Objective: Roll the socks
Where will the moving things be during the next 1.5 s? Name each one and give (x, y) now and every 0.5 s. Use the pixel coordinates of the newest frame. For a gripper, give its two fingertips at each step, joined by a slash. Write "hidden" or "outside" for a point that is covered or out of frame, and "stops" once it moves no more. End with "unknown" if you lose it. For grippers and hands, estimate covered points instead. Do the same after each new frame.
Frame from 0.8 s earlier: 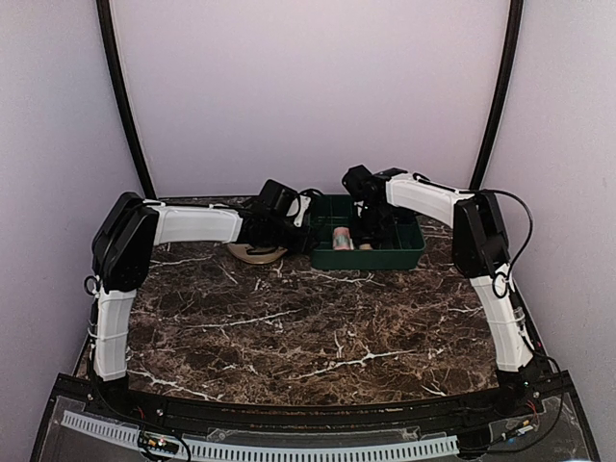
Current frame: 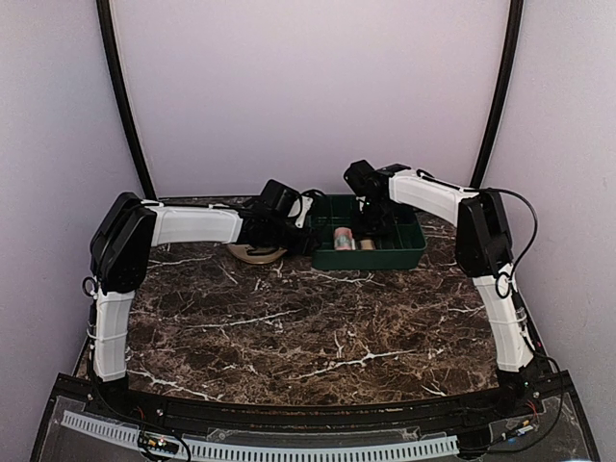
robot's left gripper: (310, 241)/(322, 246) (310, 241)/(322, 246) (311, 227)/(324, 232) (263, 214)/(279, 219)
robot's right gripper: (358, 238)/(374, 238) (357, 232)/(377, 233) (355, 229)/(376, 229) (381, 208)/(407, 209)

